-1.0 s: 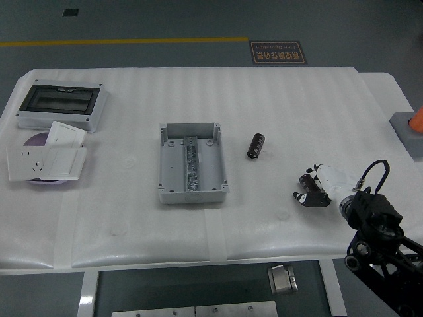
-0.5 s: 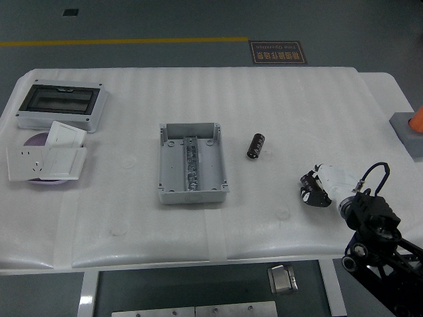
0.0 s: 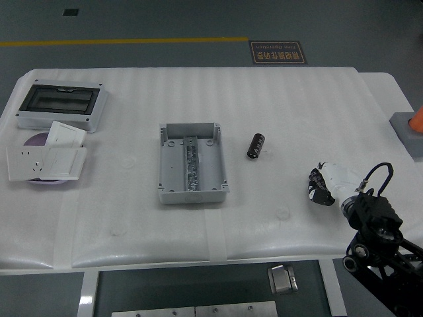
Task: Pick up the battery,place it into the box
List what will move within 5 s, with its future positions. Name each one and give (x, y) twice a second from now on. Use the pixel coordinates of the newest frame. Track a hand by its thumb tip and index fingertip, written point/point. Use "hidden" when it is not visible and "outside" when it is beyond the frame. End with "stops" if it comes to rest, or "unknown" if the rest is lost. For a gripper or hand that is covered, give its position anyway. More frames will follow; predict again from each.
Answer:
black cylindrical battery: (319, 181) (311, 166) (256, 153) (210, 154) (202, 163) (192, 178) stops
black cylindrical battery: (256, 146) (256, 146) (256, 146) (256, 146) (256, 146) (256, 146) (256, 146) (256, 146) (256, 146) (254, 145) (250, 133)
right robot hand: (311, 182)/(313, 170) (303, 168)/(305, 157) (249, 157)/(246, 143) (205, 160)/(199, 144) (199, 165)/(192, 146) (194, 166)/(210, 122) (244, 156)/(258, 115) (253, 162)/(263, 123) (248, 160)/(259, 121) (248, 156)/(256, 129) (245, 145)/(252, 118)

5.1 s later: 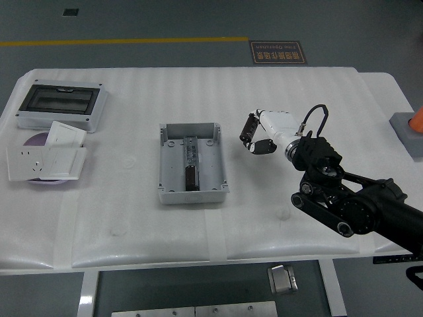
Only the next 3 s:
black cylindrical battery: (249, 129) (197, 139) (204, 161) (216, 167) stops
right robot hand: (245, 143)/(251, 115) (193, 157)/(196, 122) (197, 176)/(200, 138) (219, 161)/(234, 118) (282, 115)/(307, 79) (369, 67)/(399, 44) (410, 46)/(422, 30)

